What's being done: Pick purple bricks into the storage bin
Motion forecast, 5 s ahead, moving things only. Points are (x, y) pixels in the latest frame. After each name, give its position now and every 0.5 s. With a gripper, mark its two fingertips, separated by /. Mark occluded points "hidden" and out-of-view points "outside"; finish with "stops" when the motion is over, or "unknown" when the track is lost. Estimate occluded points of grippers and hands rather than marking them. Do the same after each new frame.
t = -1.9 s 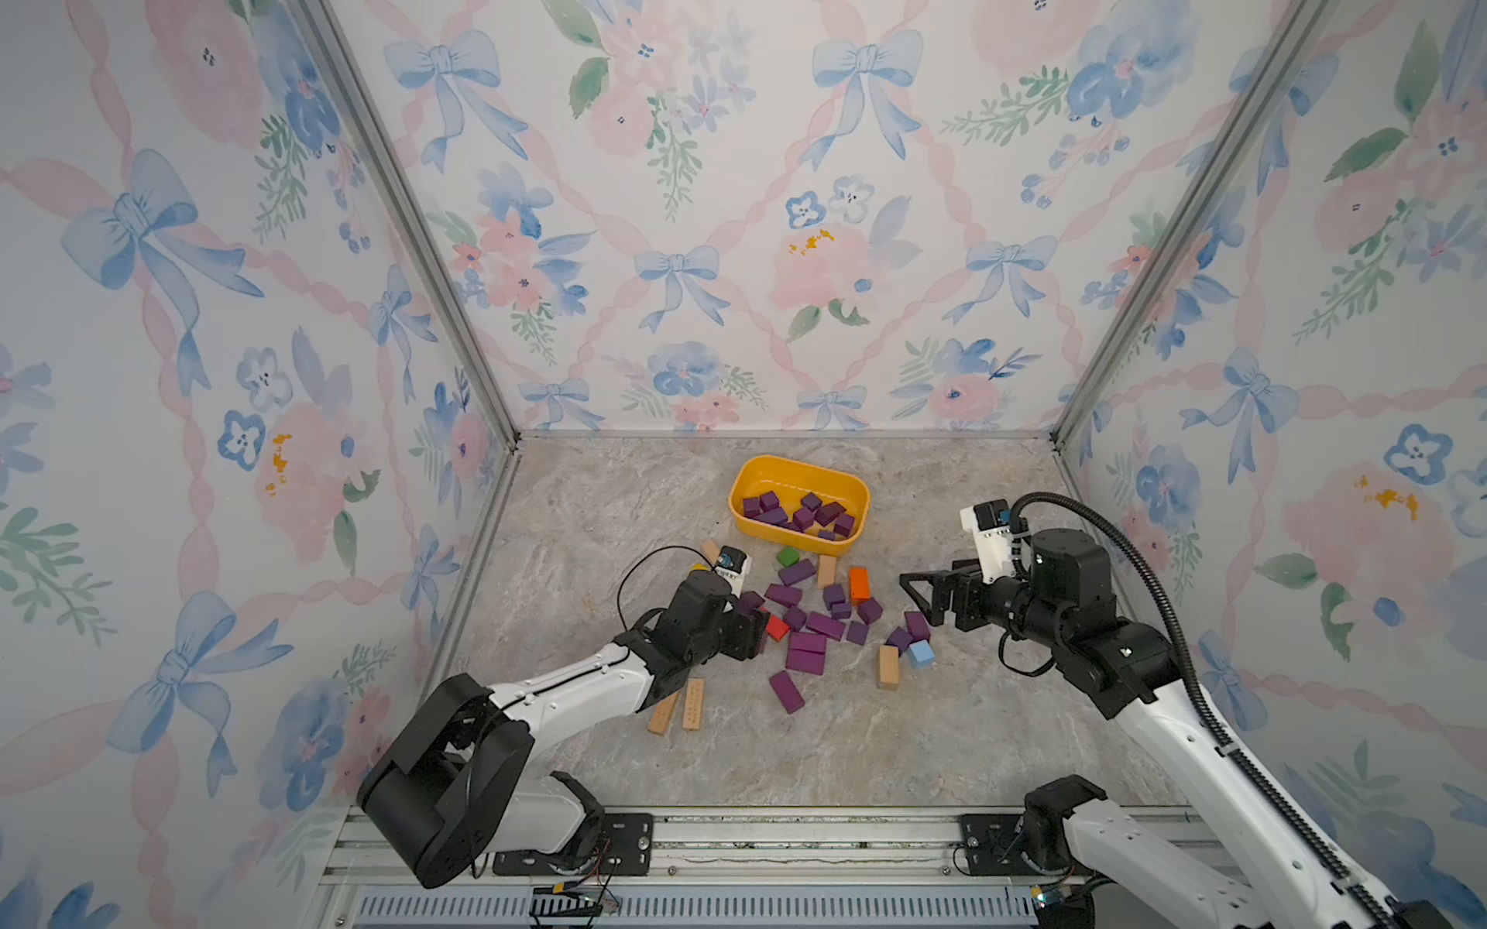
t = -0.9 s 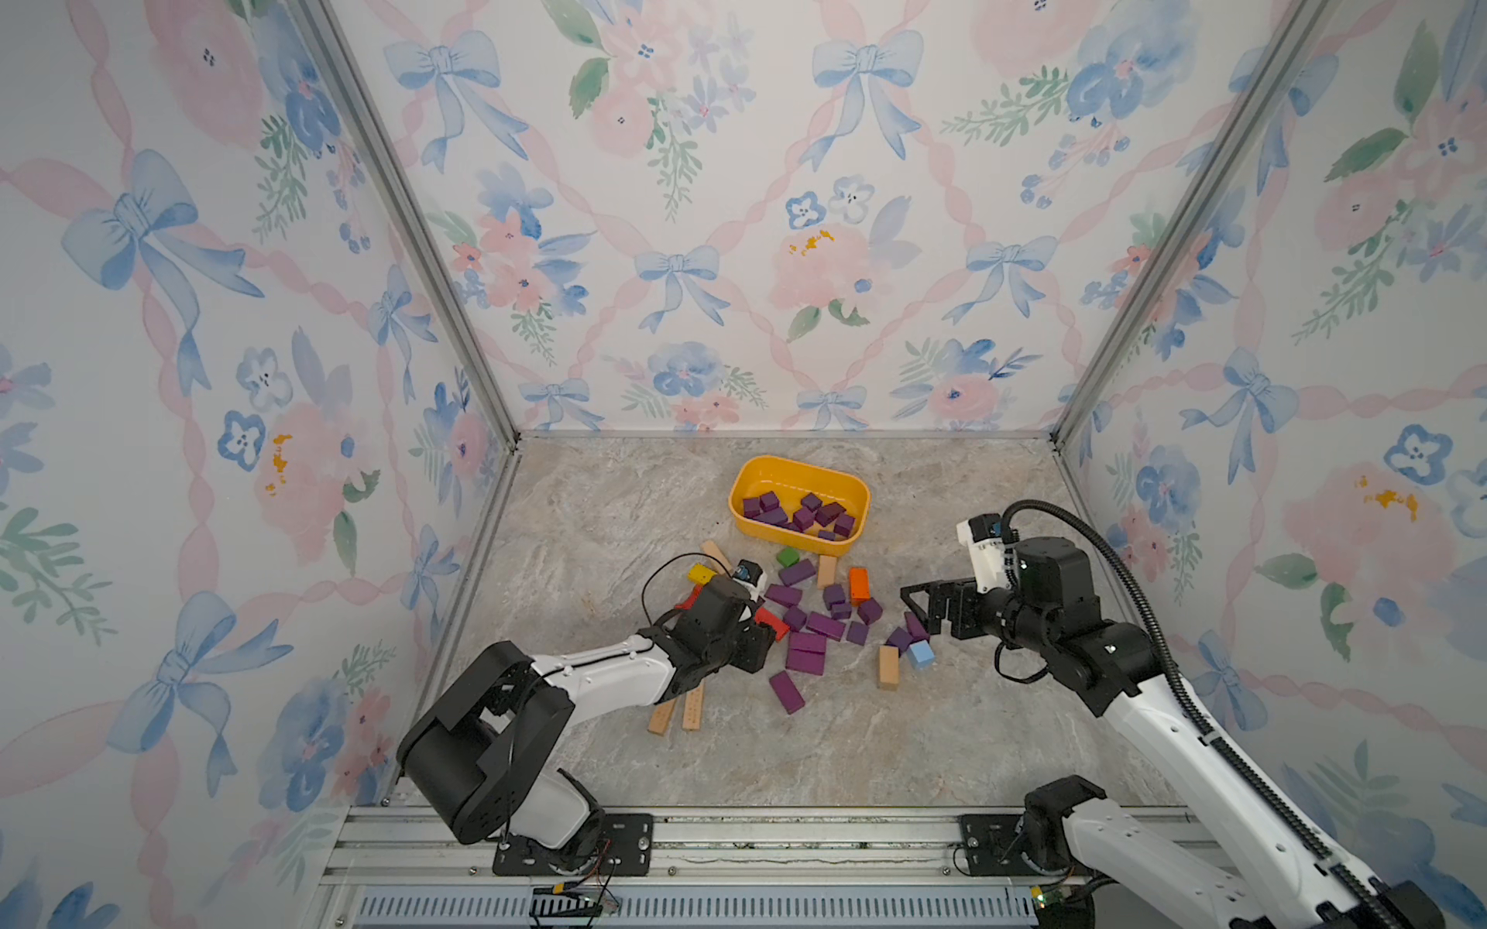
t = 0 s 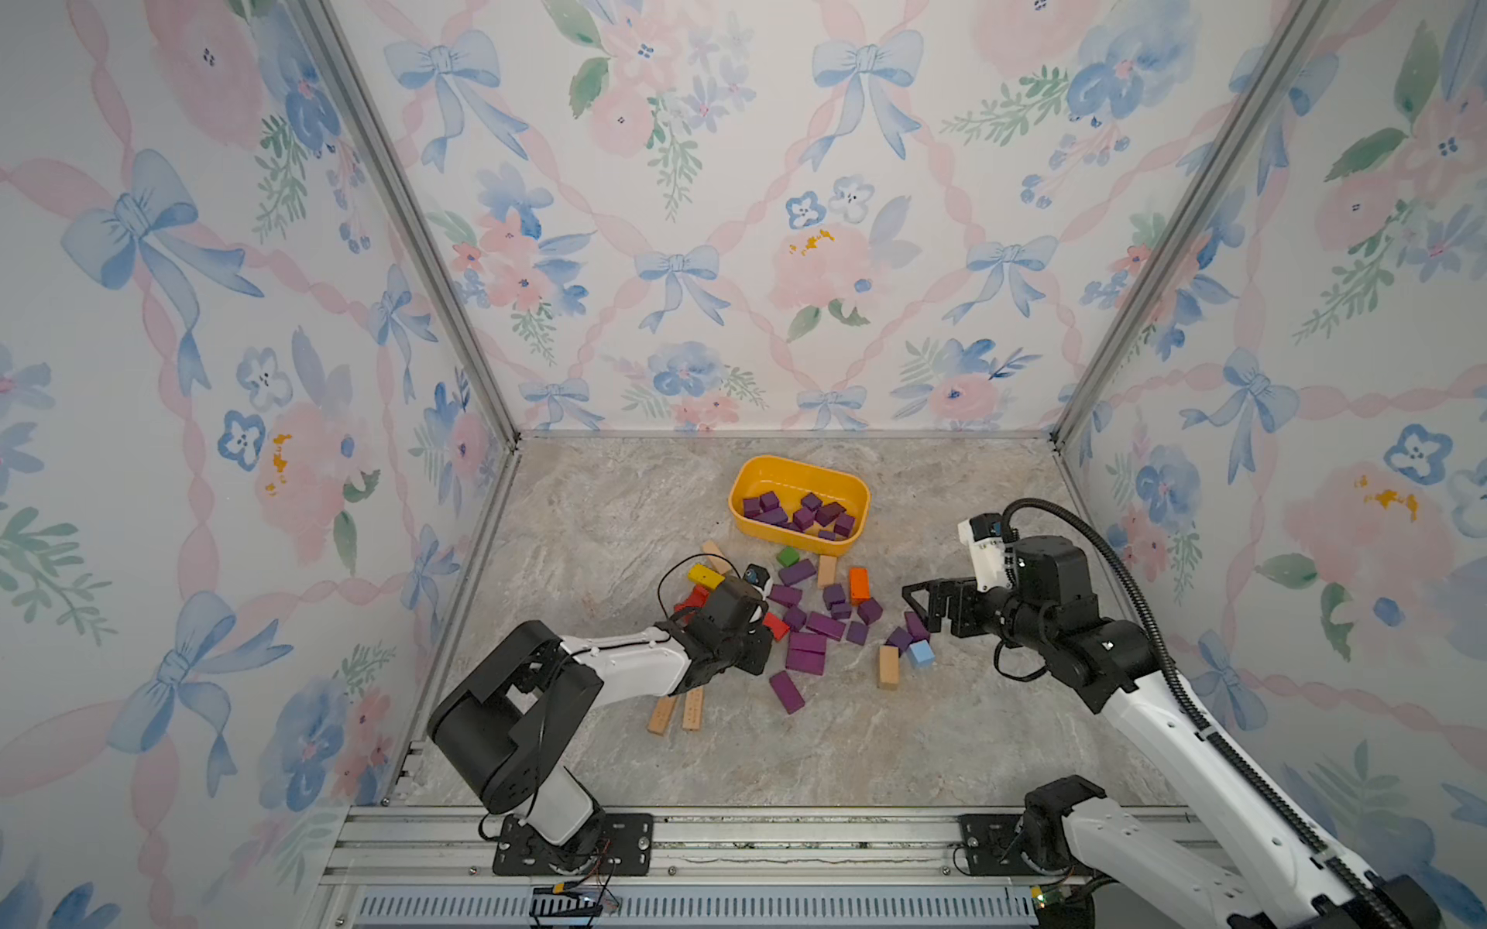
robot's left gripper: (752, 634)/(769, 641) (762, 608)/(778, 615) (785, 514)/(801, 520) (785, 487)/(803, 492) (762, 470)/(812, 486) (757, 496)/(813, 520) (717, 555)/(776, 584) (697, 572)/(756, 600) (707, 569)/(765, 596) (713, 560)/(772, 586) (719, 559)/(777, 586)
robot's right gripper: (906, 591)/(957, 586) (907, 591)/(957, 587) (903, 593)/(954, 592) (894, 597)/(944, 599) (893, 596)/(943, 596) (885, 612)/(938, 602) (876, 600)/(916, 593) (871, 592)/(904, 588) (867, 597)/(893, 593) (860, 604)/(884, 597) (857, 608)/(880, 602)

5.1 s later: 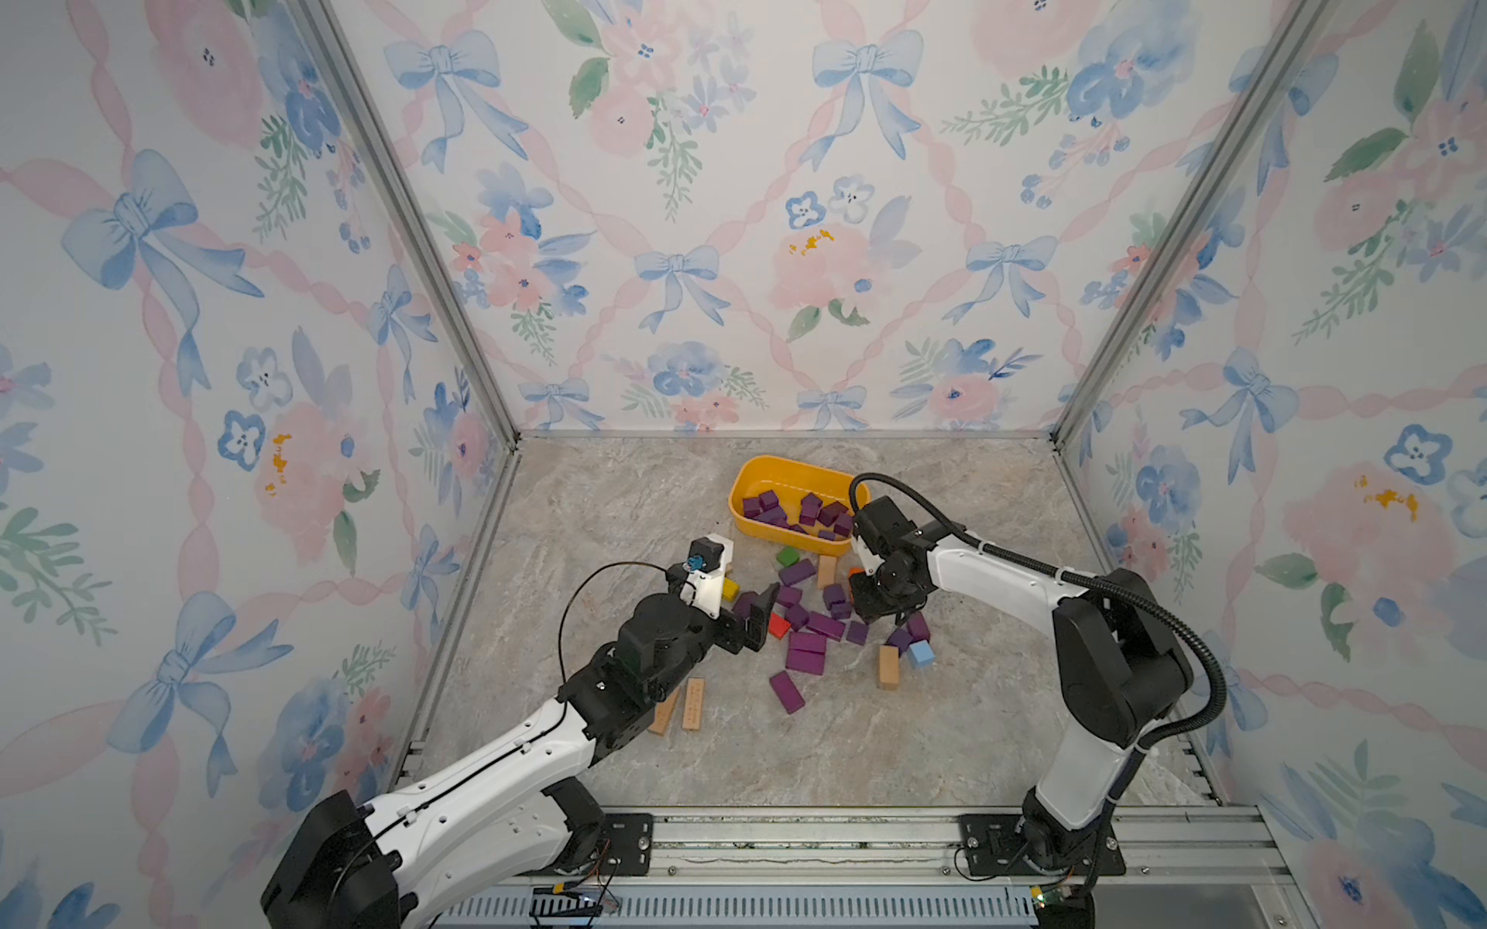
robot's left gripper: (719, 559)/(777, 586) (721, 561)/(778, 586) (716, 568)/(774, 591) (708, 579)/(767, 598) (714, 573)/(772, 591) (704, 584)/(760, 600) (713, 608)/(751, 624) (729, 593)/(756, 605) (733, 592)/(753, 603) (742, 592)/(762, 603) (749, 591)/(763, 598)
robot's right gripper: (858, 609)/(879, 605) (863, 609)/(881, 605) (865, 601)/(879, 598) (842, 495)/(857, 494) (817, 481)/(855, 483) (844, 527)/(898, 521) (865, 581)/(913, 568) (877, 599)/(927, 585) (881, 600)/(931, 588) stops

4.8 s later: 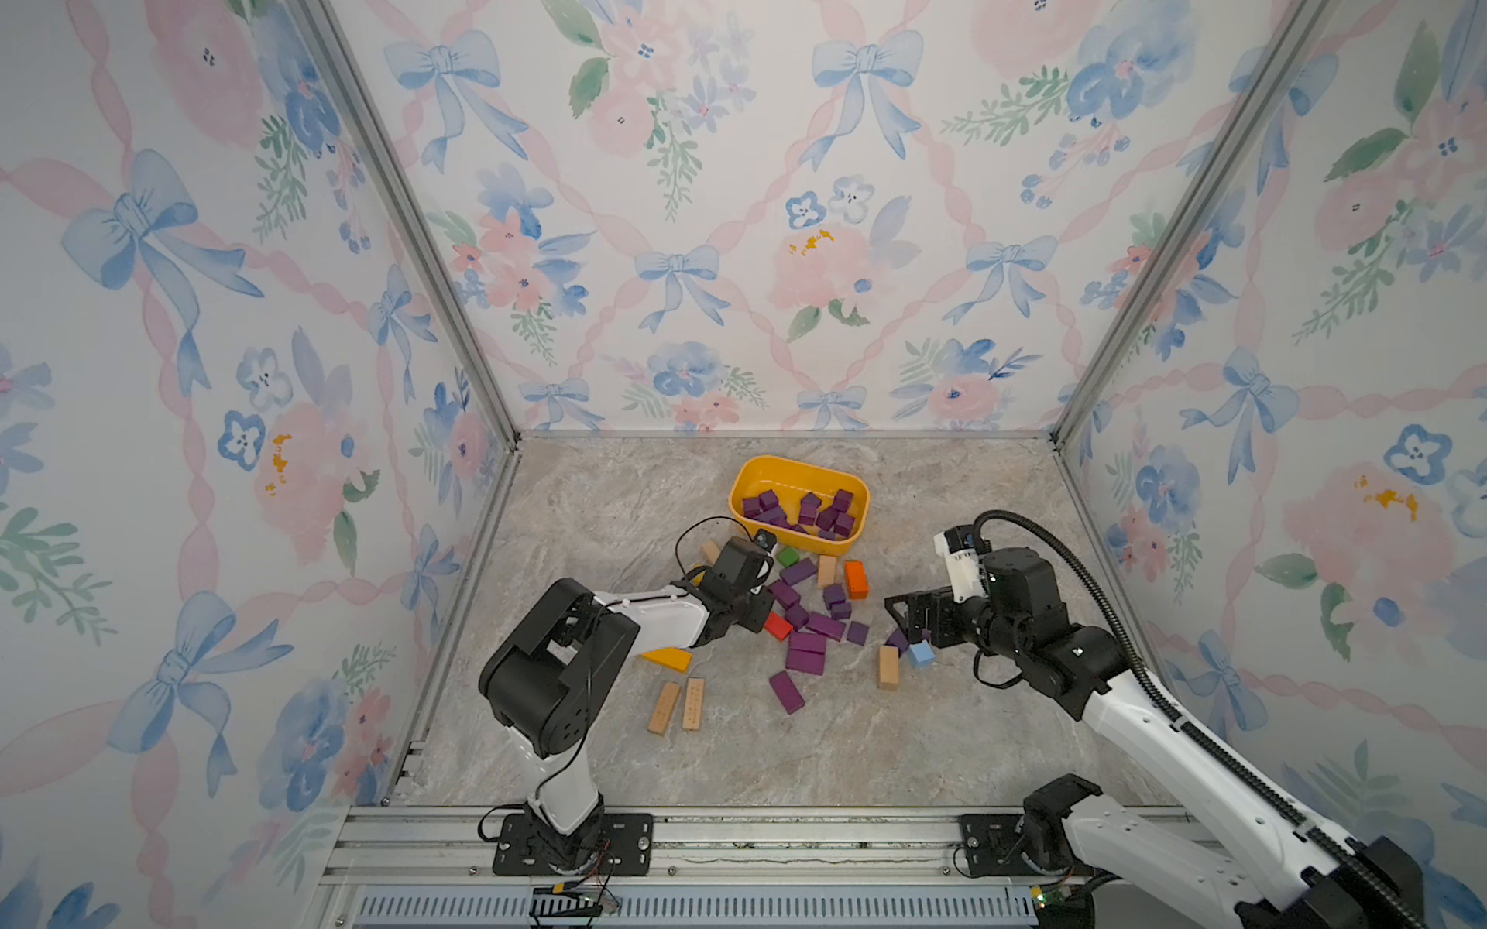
robot's left gripper: (746, 590)/(765, 599) (749, 590)/(764, 597) (770, 534)/(785, 540) (792, 476)/(808, 482) (774, 457)/(824, 476) (752, 466)/(807, 486) (726, 541)/(783, 566) (719, 577)/(773, 606) (716, 594)/(767, 627) stops
robot's right gripper: (889, 602)/(939, 593) (891, 609)/(942, 602) (893, 622)/(944, 622) (898, 615)/(950, 618) (897, 611)/(950, 613) (900, 612)/(955, 614) (884, 627)/(936, 621) (883, 628)/(924, 620) (882, 620)/(926, 612) (886, 624)/(926, 618) (889, 629)/(922, 624)

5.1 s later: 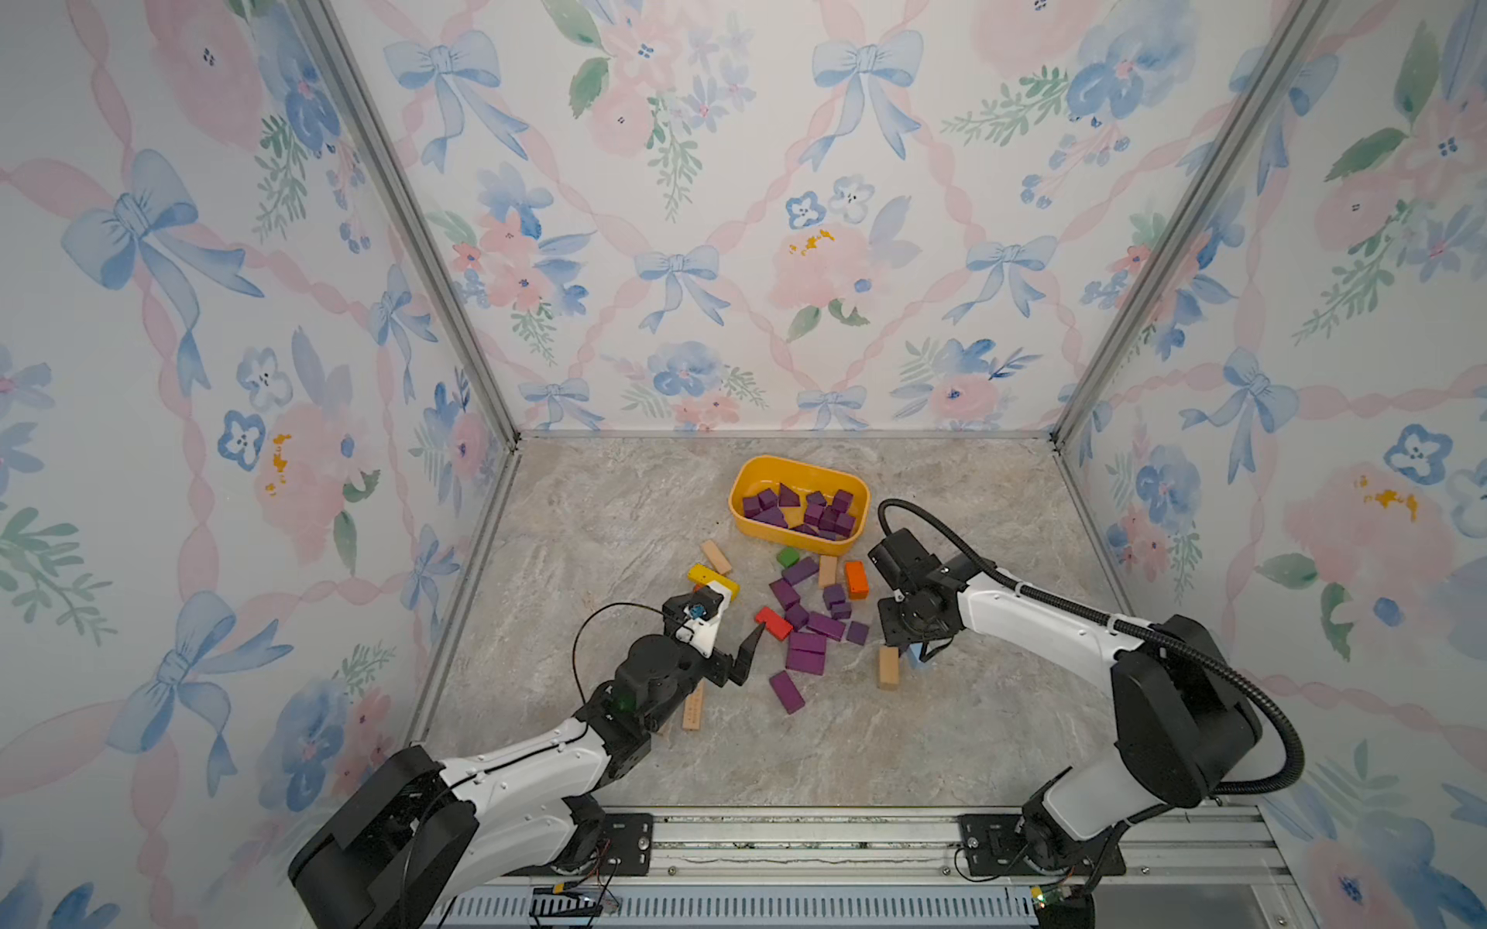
robot's left gripper: (711, 591)/(763, 625) (711, 591)/(763, 625) (710, 591)/(762, 624) (708, 591)/(760, 623) (706, 591)/(759, 622) (704, 590)/(758, 621) (703, 590)/(756, 620) (703, 594)/(756, 624) (709, 600)/(760, 632) (719, 609)/(771, 633) (738, 648)/(789, 669)
robot's right gripper: (890, 630)/(921, 625) (891, 638)/(916, 633) (893, 637)/(915, 634) (882, 632)/(902, 630) (881, 634)/(898, 631) (871, 609)/(887, 608) (852, 512)/(867, 512) (822, 497)/(849, 500) (839, 514)/(874, 516) (888, 549)/(943, 549) (920, 568)/(981, 568)

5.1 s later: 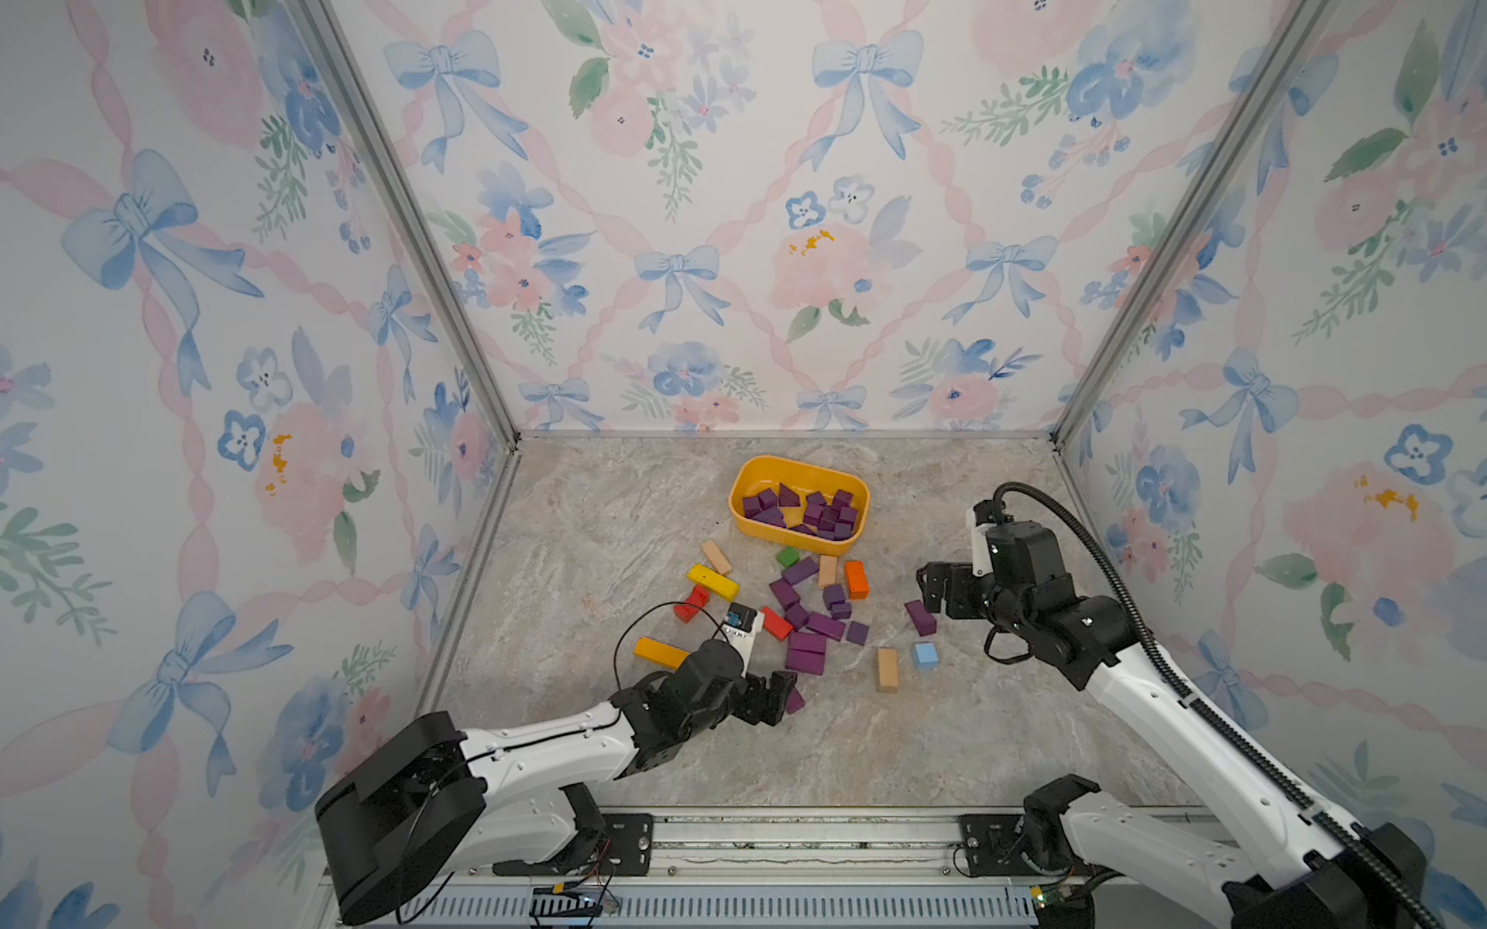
long purple brick: (785, 690) hidden hidden hidden hidden hidden hidden hidden hidden hidden (769, 509)
robot's left gripper: (745, 656)/(795, 677) (770, 676)/(801, 685) (768, 685)/(798, 689) (786, 682)/(812, 686) (796, 684)/(822, 691) (792, 688)/(808, 694) (793, 646)/(810, 651) (799, 538)/(816, 542) (783, 489)/(799, 491) (763, 465)/(810, 476) (727, 491)/(788, 505)
robot's right gripper: (921, 574)/(982, 574) (920, 585)/(980, 586) (921, 595)/(981, 596) (925, 601)/(985, 601) (932, 605)/(993, 605) (931, 610)/(992, 610) (932, 610)/(991, 612) (920, 609)/(976, 612) stops

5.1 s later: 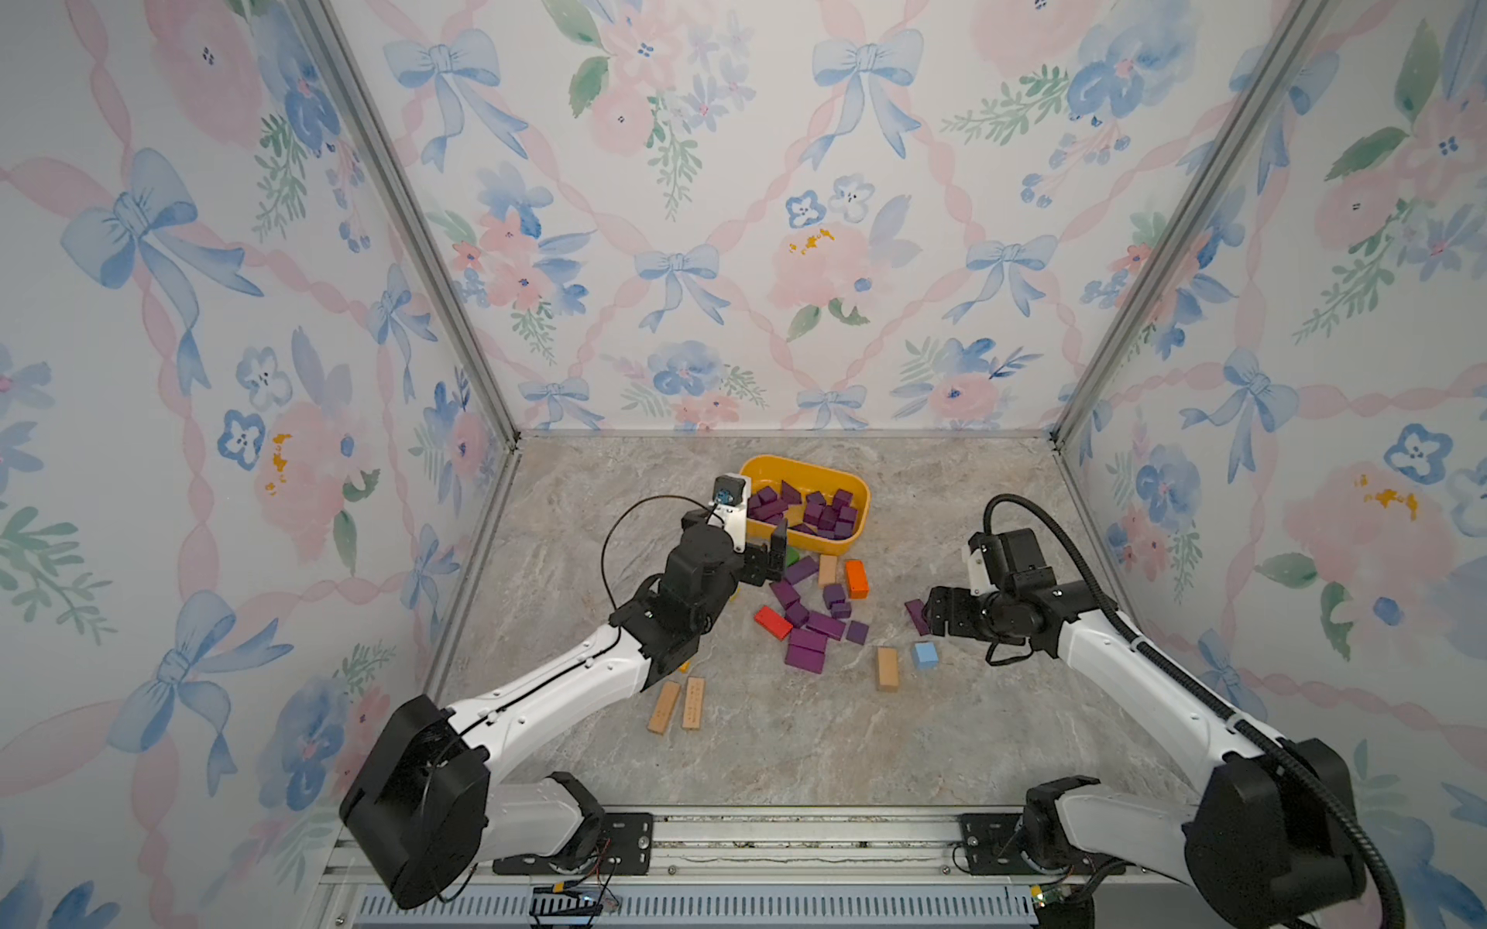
purple rectangular brick: (920, 618) (920, 618) (920, 618) (920, 618) (919, 618) (918, 618) hidden hidden hidden (839, 504) (839, 504)
robot's left gripper: (723, 508)/(784, 523) (712, 573)/(768, 598) (727, 591)/(779, 622) (726, 590)/(778, 621) (725, 593)/(777, 624) (718, 592)/(771, 618) (713, 592)/(768, 615) (717, 601)/(771, 622) (727, 605)/(779, 627) (760, 619)/(809, 646) (786, 641)/(825, 663)
robot's right gripper: (926, 615)/(979, 621) (921, 619)/(958, 621) (905, 618)/(938, 618) (908, 621)/(938, 620) (910, 625)/(934, 624) (906, 616)/(922, 615) (862, 549)/(878, 548) (822, 512)/(842, 512) (818, 512)/(858, 514) (857, 527)/(908, 527) (890, 558)/(944, 561)

